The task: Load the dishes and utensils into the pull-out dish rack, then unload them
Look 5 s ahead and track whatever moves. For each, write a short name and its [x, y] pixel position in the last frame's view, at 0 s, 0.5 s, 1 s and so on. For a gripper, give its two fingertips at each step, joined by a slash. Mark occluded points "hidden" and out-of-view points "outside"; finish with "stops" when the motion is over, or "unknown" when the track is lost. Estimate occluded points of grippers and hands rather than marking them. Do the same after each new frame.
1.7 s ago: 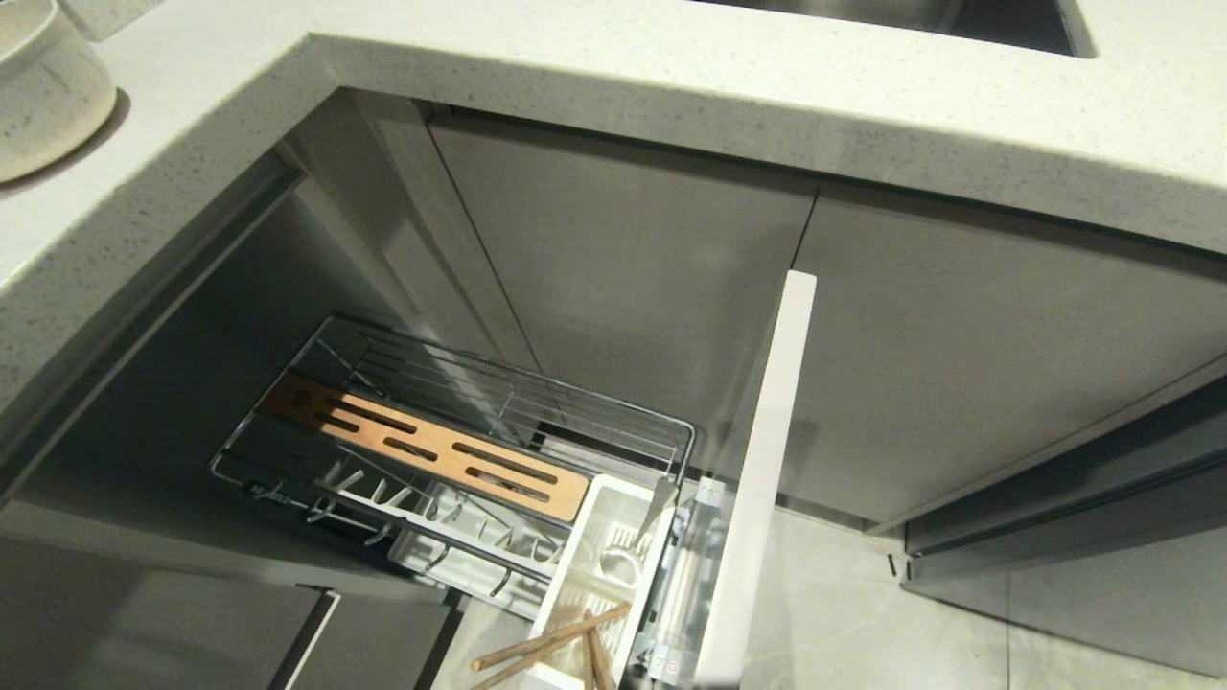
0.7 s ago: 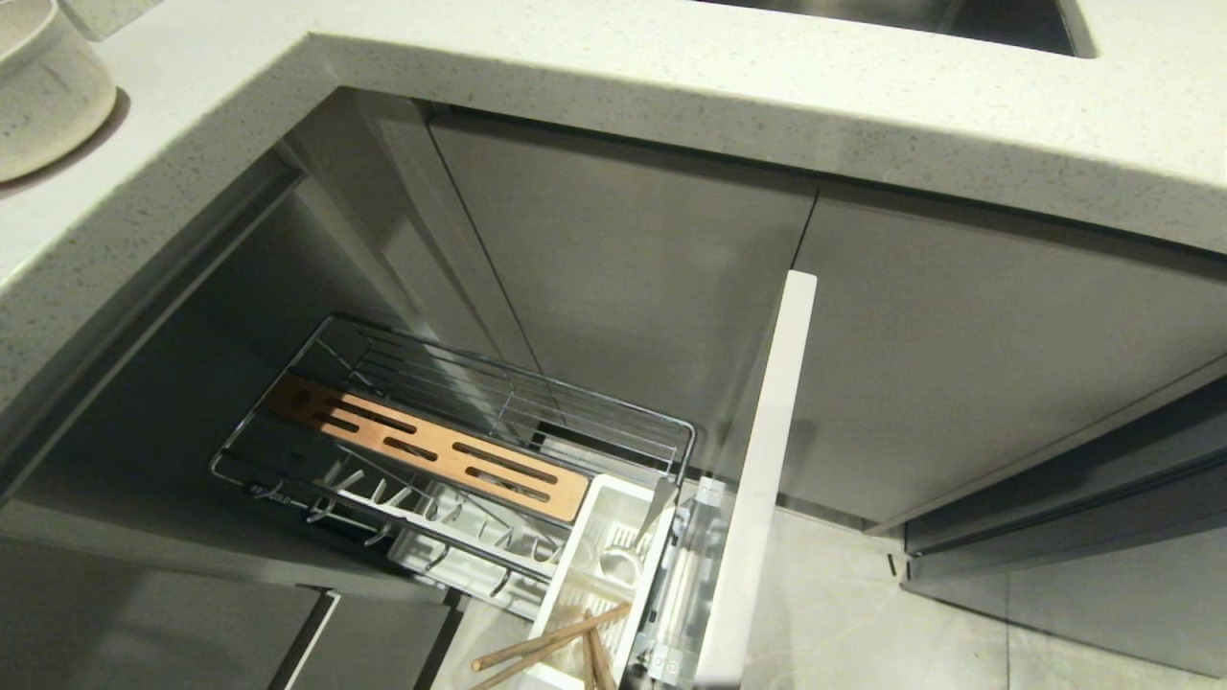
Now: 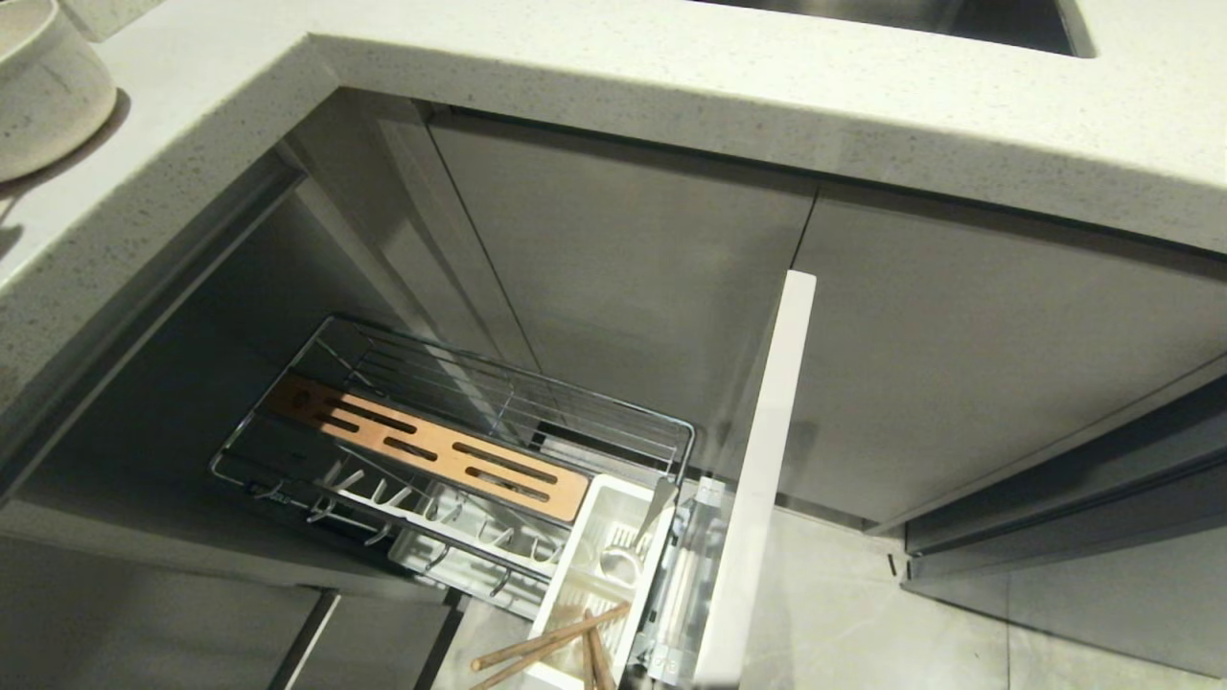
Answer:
metal spoon: hidden [86, 6] [137, 236] [231, 441] [327, 507] [420, 529] [514, 550] [549, 560] [561, 560] stops
robot's left gripper: outside outside [204, 273]/[207, 269] [326, 447]/[331, 447] [469, 551]/[476, 552] [548, 588]/[554, 589] [569, 597]/[574, 598] [584, 593]/[590, 594] [593, 589]/[598, 589] [561, 579]/[630, 583] [529, 545]/[632, 548]

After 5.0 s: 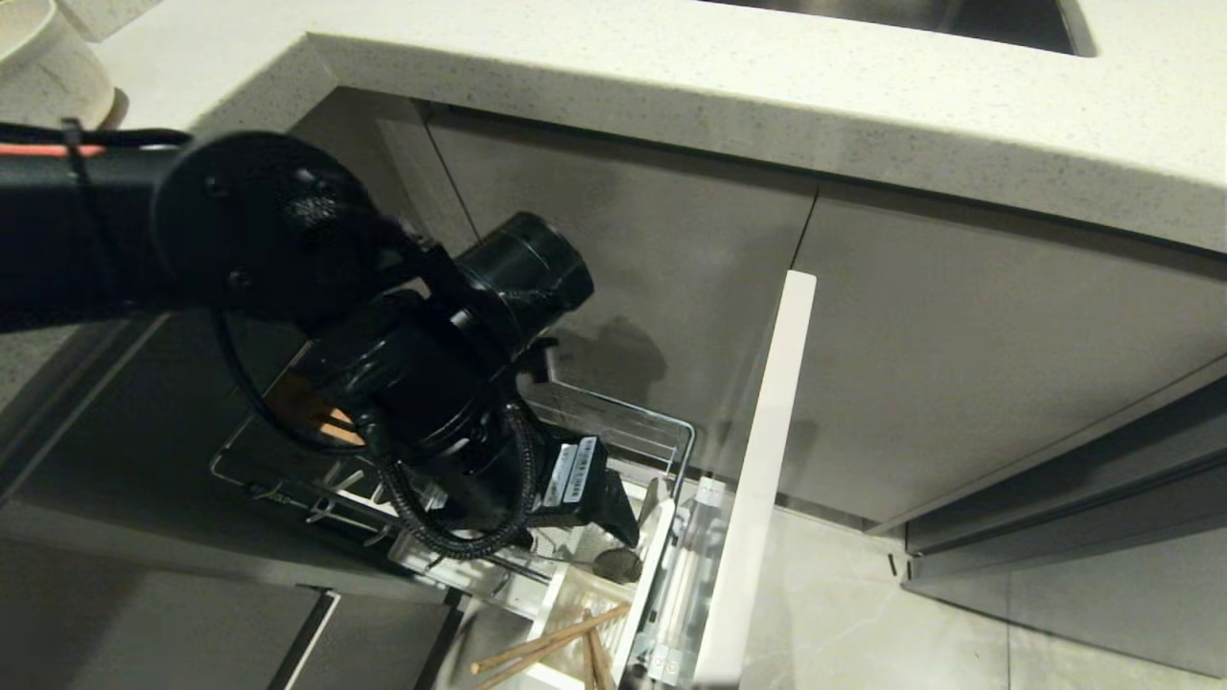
white bowl: [31, 84] hidden [31, 84] [31, 84] [31, 84] [30, 85] [27, 88] [20, 95] [6, 107] [17, 76] [27, 44]
robot's left gripper: [529, 545]/[632, 548] [456, 443]/[529, 437] [253, 174]/[255, 172] outside outside outside/[74, 42] outside/[123, 79] [10, 101]/[111, 97] [52, 98]/[56, 98] outside outside

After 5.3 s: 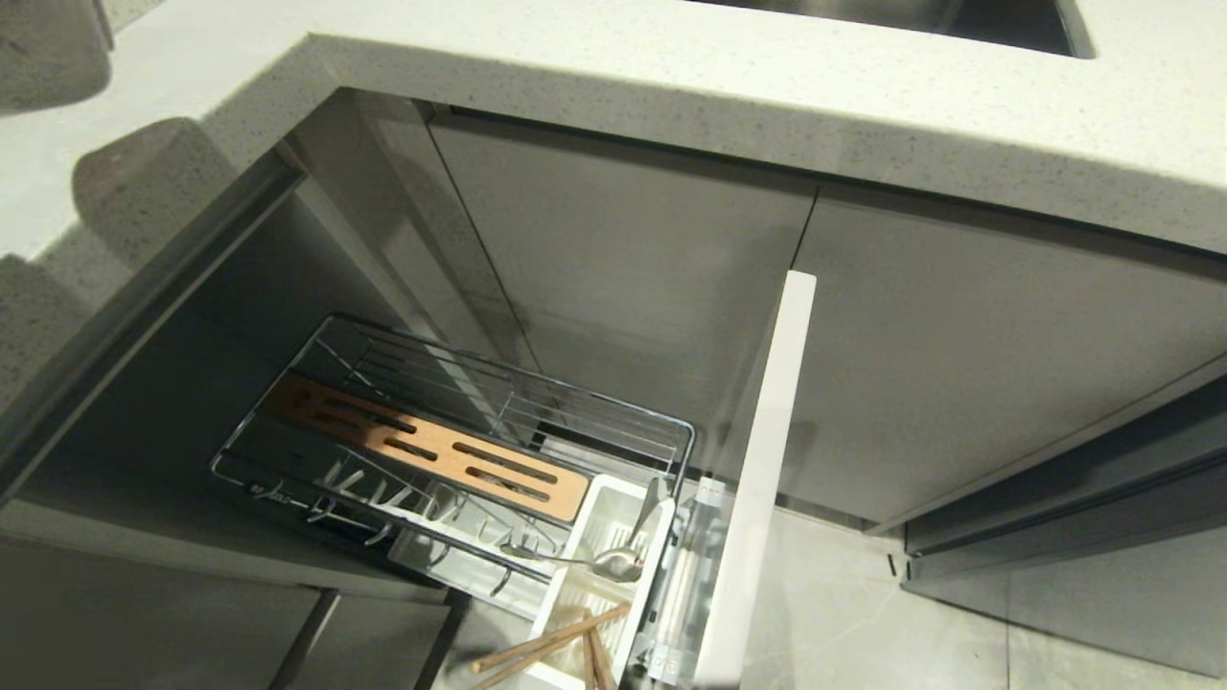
white bowl: [34, 23] [188, 101] [387, 328] [445, 357] [495, 368] [520, 379] [529, 383] [537, 388] [536, 392] stops
robot's left gripper: outside outside [397, 235]/[397, 232] [442, 288]/[442, 285] [481, 297]/[481, 294] [521, 322]/[521, 320] [525, 334]/[525, 332] [520, 335]/[520, 333] [515, 337]/[514, 335] [522, 356]/[521, 354] [523, 370]/[514, 331]

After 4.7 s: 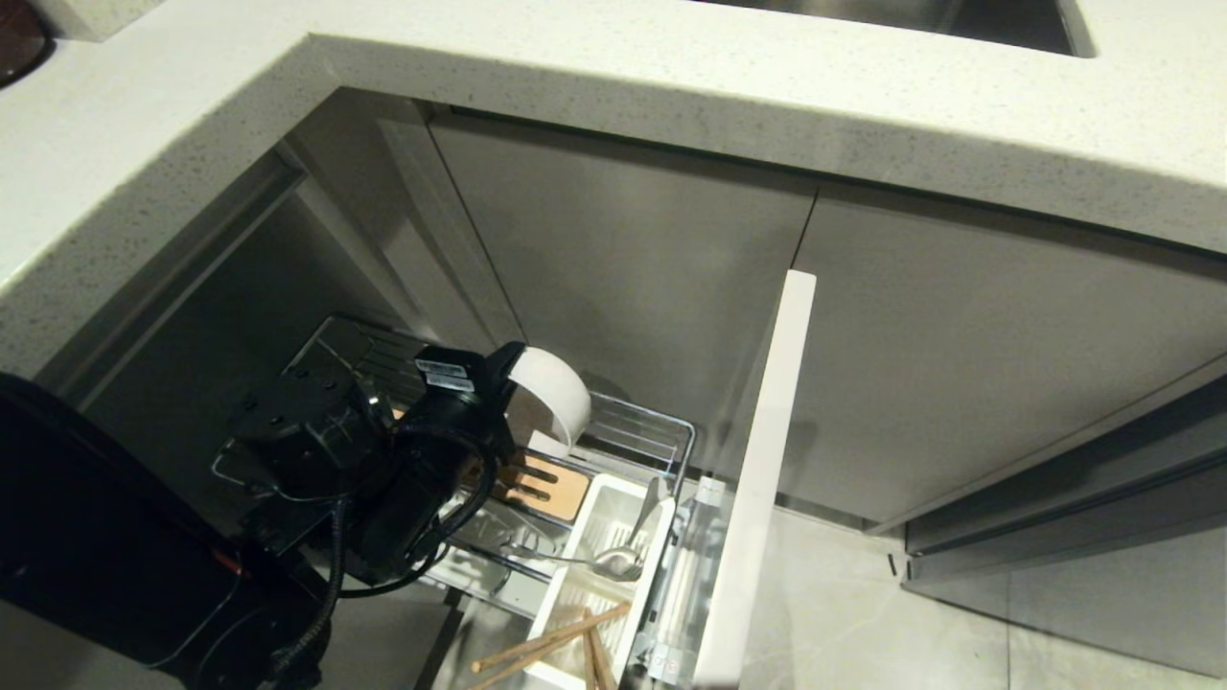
robot's left gripper: [523, 359]/[521, 352] [520, 383]/[508, 323] [490, 408]/[487, 307] [458, 318]/[463, 291] outside outside outside outside outside outside outside

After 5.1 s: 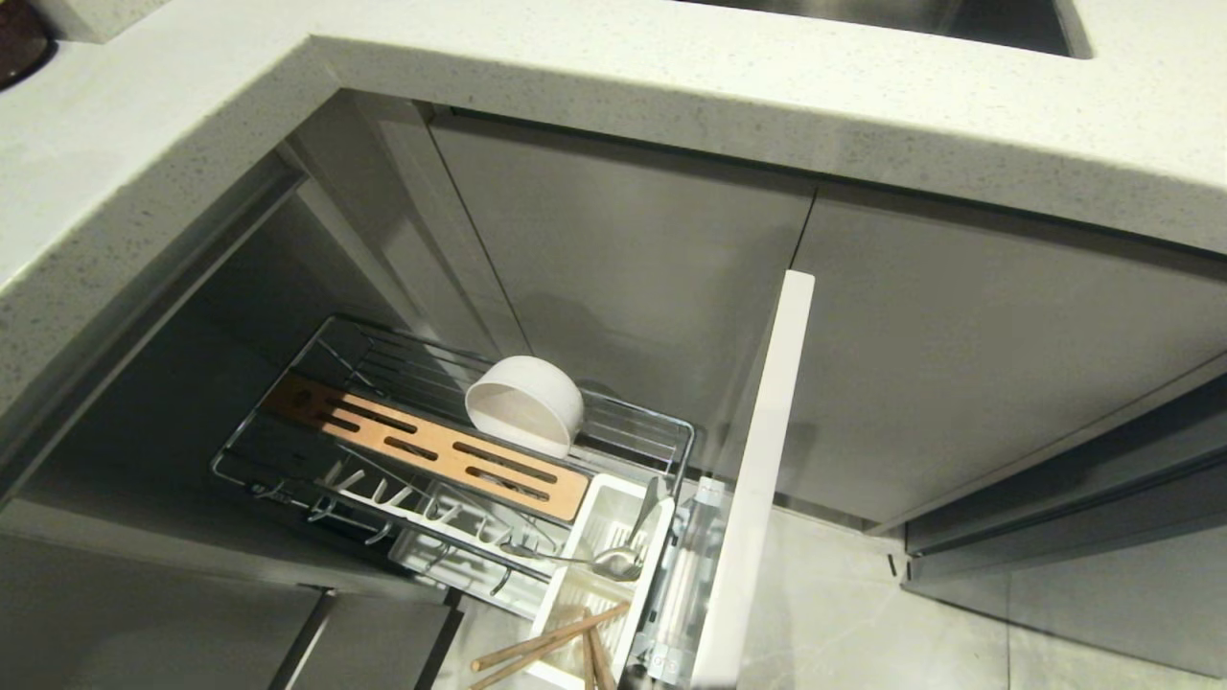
pink plate: hidden hidden hidden hidden hidden [31, 52] [77, 64] [87, 82] [94, 112] [64, 85] [39, 54]

